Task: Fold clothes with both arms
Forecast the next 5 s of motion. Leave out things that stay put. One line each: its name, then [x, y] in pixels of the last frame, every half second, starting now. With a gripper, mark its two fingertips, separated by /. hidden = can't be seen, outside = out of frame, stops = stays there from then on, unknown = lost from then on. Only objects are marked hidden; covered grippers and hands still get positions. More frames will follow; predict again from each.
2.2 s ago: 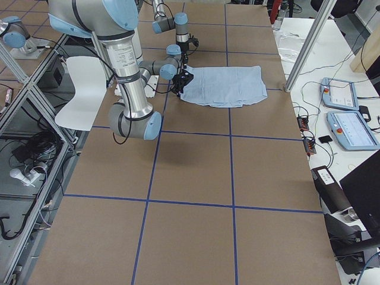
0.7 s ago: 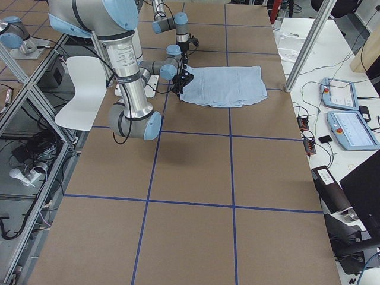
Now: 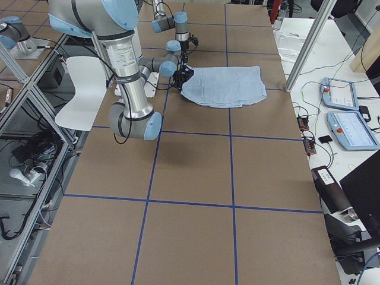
light blue garment: [223, 86] [218, 86] [213, 86] [202, 84] [193, 83] [196, 84] [198, 85] [200, 85] [202, 84] stops
robot's left gripper: [185, 68]/[185, 68] [183, 64]/[183, 64] [176, 57]/[176, 57] [164, 49]/[164, 49] [160, 44]/[160, 44] [173, 48]/[173, 48] [190, 51]/[190, 51] [203, 54]/[203, 54] [207, 57]/[207, 57] [211, 61]/[211, 62] [213, 60]/[213, 60]
robot's right gripper: [181, 91]/[181, 91] [179, 87]/[179, 87] [174, 80]/[173, 80] [162, 70]/[162, 70] [164, 66]/[164, 66] [179, 70]/[179, 70] [191, 74]/[191, 74] [205, 73]/[205, 73] [214, 80]/[214, 80] [217, 82]/[217, 82] [219, 82]/[219, 82]

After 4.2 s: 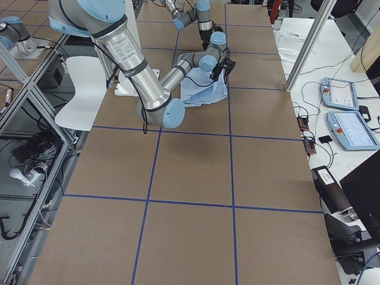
robot's left gripper: [209, 59]/[209, 59] [212, 61]/[212, 61] [213, 60]/[214, 60] [214, 58]/[217, 59] [215, 52]/[221, 55] [219, 40]/[223, 43] [224, 17]/[224, 22] outside/[222, 3] outside stops
robot's right gripper: [216, 81]/[216, 81] [218, 81]/[218, 81] [219, 82]/[219, 82] [223, 79]/[219, 85] [229, 76]/[223, 86] [236, 91]/[234, 103] [239, 117]/[241, 131] [230, 153]/[236, 170] [215, 174]/[221, 194] [204, 187]/[208, 209] [201, 190]/[202, 212]

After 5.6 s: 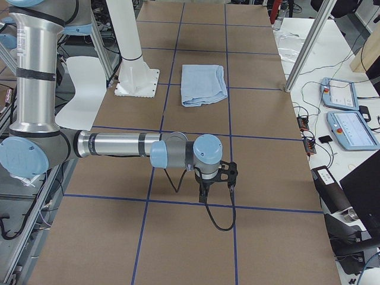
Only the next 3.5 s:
robot's right gripper: [206, 177]/[204, 198] [207, 168]/[204, 188] [204, 171]/[200, 191] [199, 175]/[196, 195] stops

